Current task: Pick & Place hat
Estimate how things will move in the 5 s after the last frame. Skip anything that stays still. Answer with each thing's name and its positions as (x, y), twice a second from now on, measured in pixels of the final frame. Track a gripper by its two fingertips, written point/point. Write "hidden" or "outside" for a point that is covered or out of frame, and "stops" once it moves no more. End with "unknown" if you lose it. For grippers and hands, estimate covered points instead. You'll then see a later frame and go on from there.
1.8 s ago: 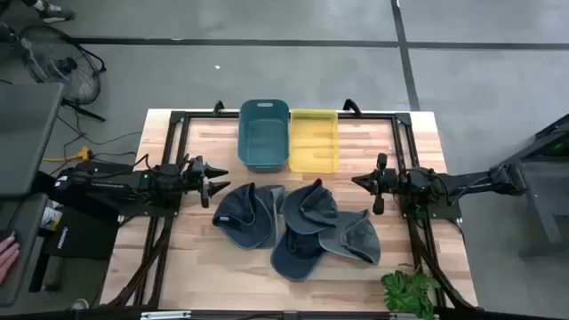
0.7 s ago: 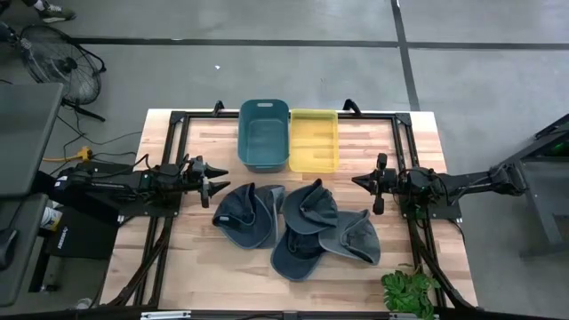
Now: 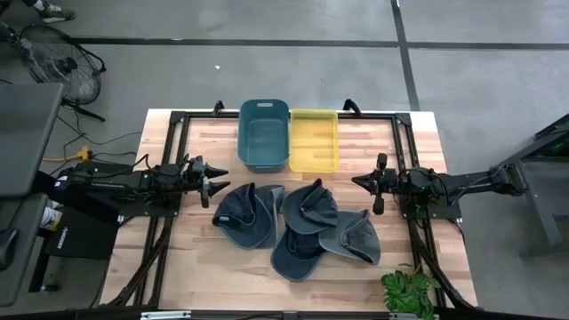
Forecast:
robot's left gripper: (228, 173)/(230, 183) (228, 173)/(230, 183) (228, 174)/(230, 183) (228, 173)/(230, 182) (226, 168)/(227, 177) (225, 168)/(228, 175) (222, 192)/(228, 190) (215, 211)/(218, 214) (204, 207)/(205, 212) (211, 212)/(208, 219) (221, 210)/(220, 217)

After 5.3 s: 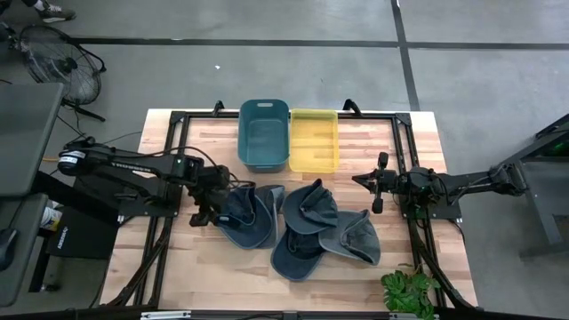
navy blue cap: (242, 216) (242, 216) (243, 216) (245, 215) (247, 213) (249, 211) (252, 206) (256, 195) (258, 167) (260, 140) (254, 125)
robot's left gripper: (220, 215)/(217, 224) (222, 207)/(216, 223) (218, 211)/(212, 228) (227, 214)/(222, 231) (229, 215)/(225, 229) (230, 225)/(230, 227) (230, 221)/(230, 222) (233, 210)/(233, 211) (244, 187)/(244, 188) (255, 160)/(256, 161) (256, 133)/(257, 133)

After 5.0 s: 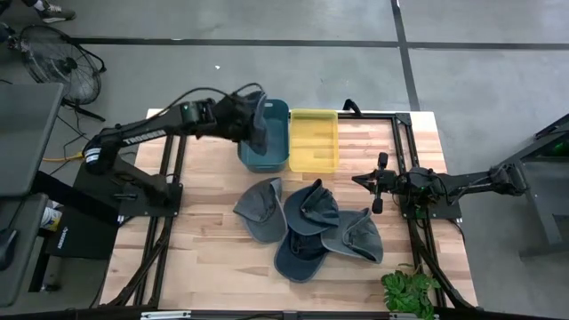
robot's left gripper: (256, 133)/(257, 133) (263, 134)/(264, 134) (264, 132)/(265, 132) (269, 132)/(270, 132) (268, 132)/(269, 132) (265, 128)/(266, 129) (264, 135)/(265, 135) (265, 133)/(273, 136) (263, 117)/(273, 121) (255, 114)/(256, 115) (259, 113)/(259, 113)
robot's right gripper: (352, 179)/(352, 178) (352, 179)/(352, 178) (352, 175)/(352, 175) (355, 168)/(355, 167) (344, 141)/(345, 140) (323, 135)/(323, 134) (326, 138)/(326, 138) (336, 140)/(336, 140) (336, 142)/(336, 142) (338, 146)/(338, 146) (325, 137)/(325, 136)

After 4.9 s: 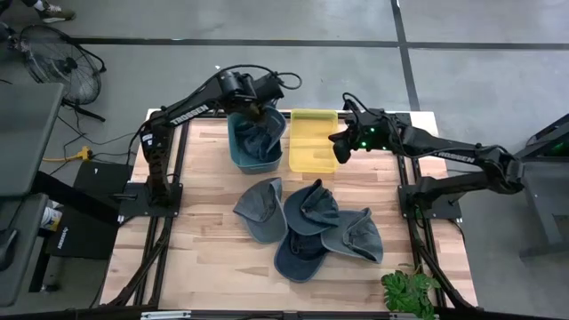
robot's left gripper: (259, 114)/(259, 114) (273, 109)/(273, 109) (261, 122)/(261, 122) (238, 128)/(238, 128) (231, 124)/(231, 124) (229, 124)/(229, 124) (228, 127)/(228, 127) stops
robot's right gripper: (328, 137)/(328, 137) (319, 138)/(319, 138) (305, 140)/(305, 139) (291, 130)/(291, 130) (293, 122)/(294, 122) (295, 119)/(295, 119) (291, 126)/(292, 126) (290, 127)/(291, 126) (287, 132)/(287, 132) stops

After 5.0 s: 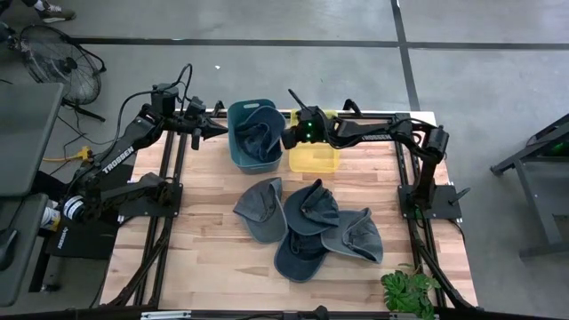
robot's left gripper: (228, 130)/(228, 130) (228, 130)/(228, 130) (227, 132)/(227, 132) (225, 128)/(225, 128) (215, 130)/(215, 130) (225, 133)/(225, 133) (227, 131)/(227, 131) (237, 135)/(237, 135) stops
robot's right gripper: (285, 132)/(287, 131) (286, 129)/(287, 128) (282, 125)/(284, 124) (285, 118)/(286, 118) (283, 118)/(284, 118) (285, 119)/(286, 119) (279, 123)/(281, 123) (283, 115)/(284, 115) (285, 113)/(286, 113) (285, 119)/(286, 118) (287, 122)/(289, 120)

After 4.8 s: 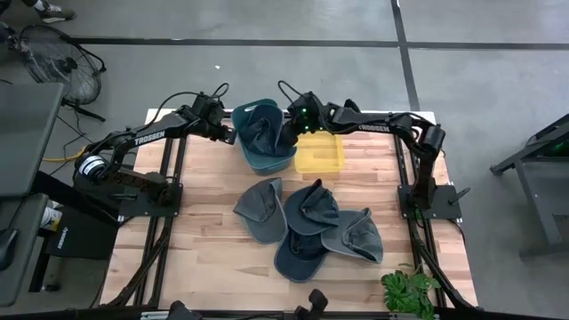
robot's left gripper: (233, 135)/(233, 135) (233, 135)/(233, 135) (233, 135)/(233, 135) (233, 135)/(233, 135) (232, 134)/(232, 134) (235, 130)/(235, 130) (245, 130)/(245, 130) (247, 129)/(247, 129) (238, 131)/(238, 131) (231, 134)/(231, 134) (227, 147)/(227, 147)
robot's right gripper: (285, 124)/(287, 123) (284, 119)/(285, 117) (281, 121)/(282, 120) (279, 125)/(280, 124) (282, 115)/(283, 114) (309, 116)/(311, 115) (333, 137)/(335, 137) (330, 156)/(332, 155) (326, 175)/(327, 171) (323, 185)/(322, 171) (320, 191)/(316, 178)

